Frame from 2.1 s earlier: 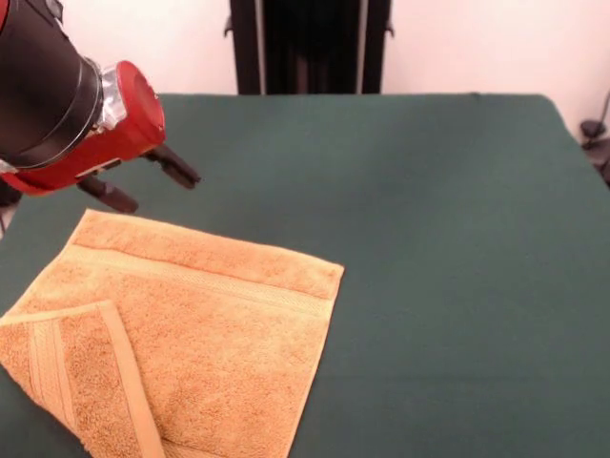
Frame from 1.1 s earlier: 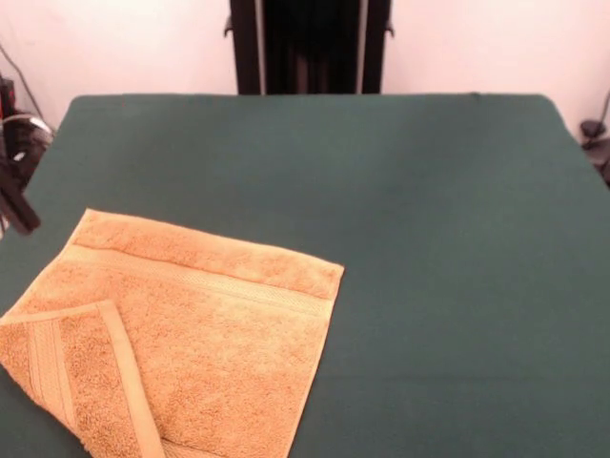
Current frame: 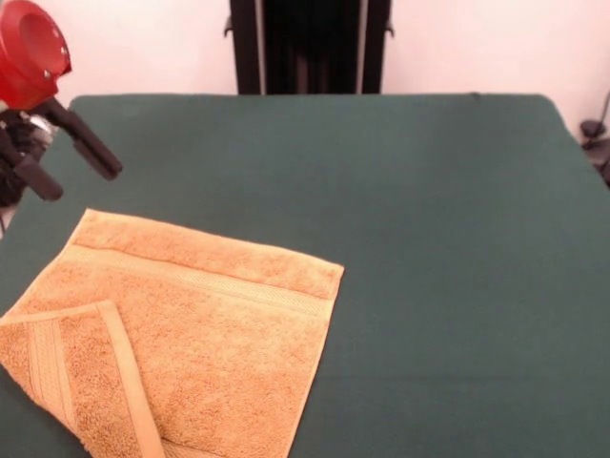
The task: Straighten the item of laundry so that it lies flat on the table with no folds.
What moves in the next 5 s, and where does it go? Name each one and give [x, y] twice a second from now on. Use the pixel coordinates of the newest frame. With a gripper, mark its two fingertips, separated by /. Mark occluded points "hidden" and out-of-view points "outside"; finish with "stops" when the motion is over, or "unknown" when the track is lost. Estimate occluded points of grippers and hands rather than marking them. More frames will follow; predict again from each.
gripper: [111, 172]/[69, 188] [122, 235]/[77, 244] [162, 259]/[118, 266] [221, 275]/[177, 281] [258, 296]/[213, 302] [297, 296]/[256, 303] [337, 248]/[300, 260] [314, 252]/[280, 263] [289, 298]/[256, 302] [286, 305]/[256, 309] [284, 301]/[257, 307]

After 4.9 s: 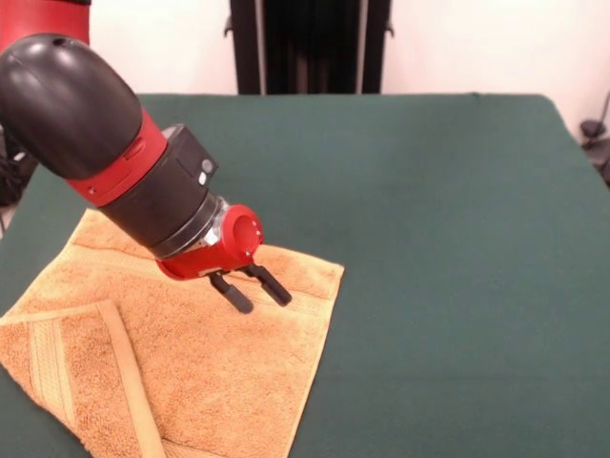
gripper: [284, 301]/[256, 307] [286, 301]/[258, 306] [291, 301]/[260, 306] [297, 295]/[265, 300] [330, 238]/[299, 246] [349, 202]/[322, 211] [344, 191]/[317, 199] [324, 127]/[293, 140] [287, 76]/[253, 93] [225, 92]/[190, 111] [216, 148]/[181, 166]

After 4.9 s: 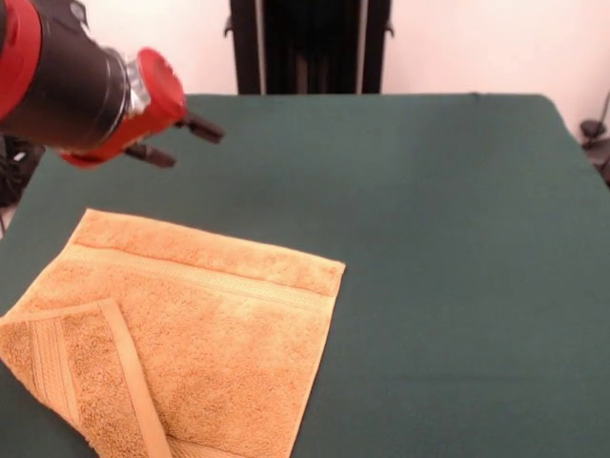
gripper: [215, 136]/[180, 154] [226, 185]/[192, 199] [250, 208]/[216, 220] [271, 212]/[236, 222] [289, 255]/[253, 264] [307, 283]/[268, 292] [312, 292]/[276, 300] [309, 300]/[274, 306] [309, 280]/[275, 285] [323, 263]/[290, 270] [327, 274]/[293, 281]

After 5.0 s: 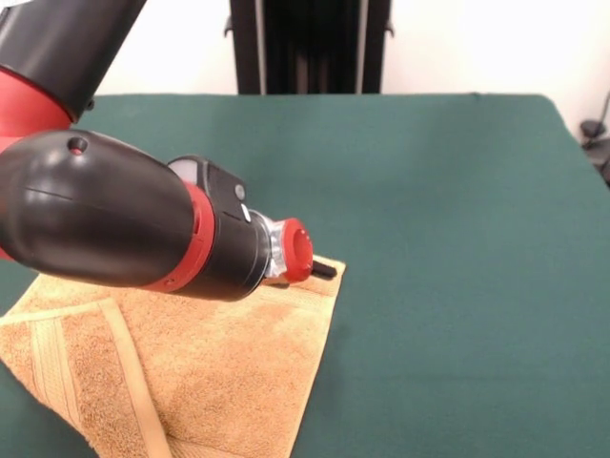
gripper: [328, 271]/[294, 278] [323, 286]/[289, 291] [323, 297]/[289, 302] [323, 298]/[289, 302] [323, 298]/[289, 302] [321, 296]/[288, 299] [319, 295]/[287, 294] stops

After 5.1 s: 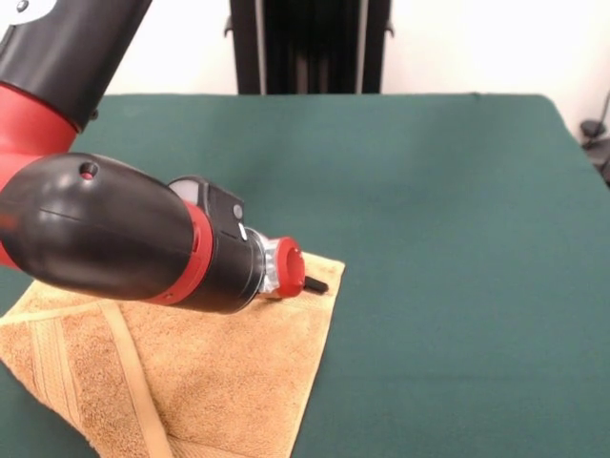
gripper: [319, 290]/[286, 295] [321, 285]/[289, 289] [327, 274]/[295, 278] [361, 197]/[330, 198] [340, 196]/[310, 197] [259, 209]/[226, 213] [156, 193]/[119, 196] [137, 192]/[98, 198] [155, 257]/[121, 260] [199, 300]/[167, 301] [240, 313]/[210, 316]

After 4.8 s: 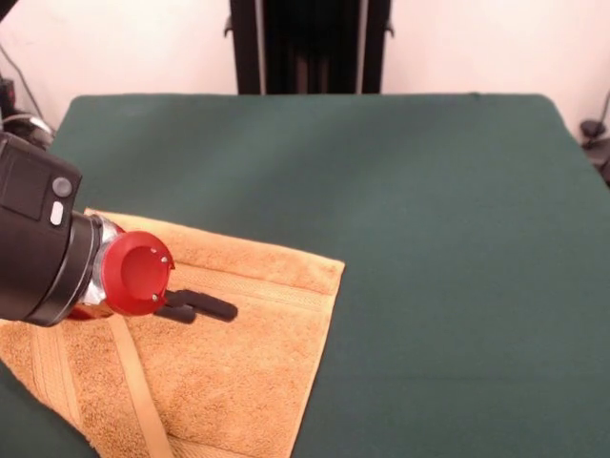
orange towel: [177, 338] [177, 338] [177, 338] [177, 338] [177, 338] [176, 338] [162, 335] [160, 334] [174, 337] stops
gripper: [226, 312]/[196, 314] [249, 308]/[220, 313] [258, 302]/[230, 308] [294, 311]/[263, 315] [386, 316]/[350, 319] [381, 347]/[344, 346] [317, 335]/[279, 330] [265, 289]/[226, 282] [297, 194]/[258, 198] [305, 126]/[264, 137] [233, 295]/[192, 291]

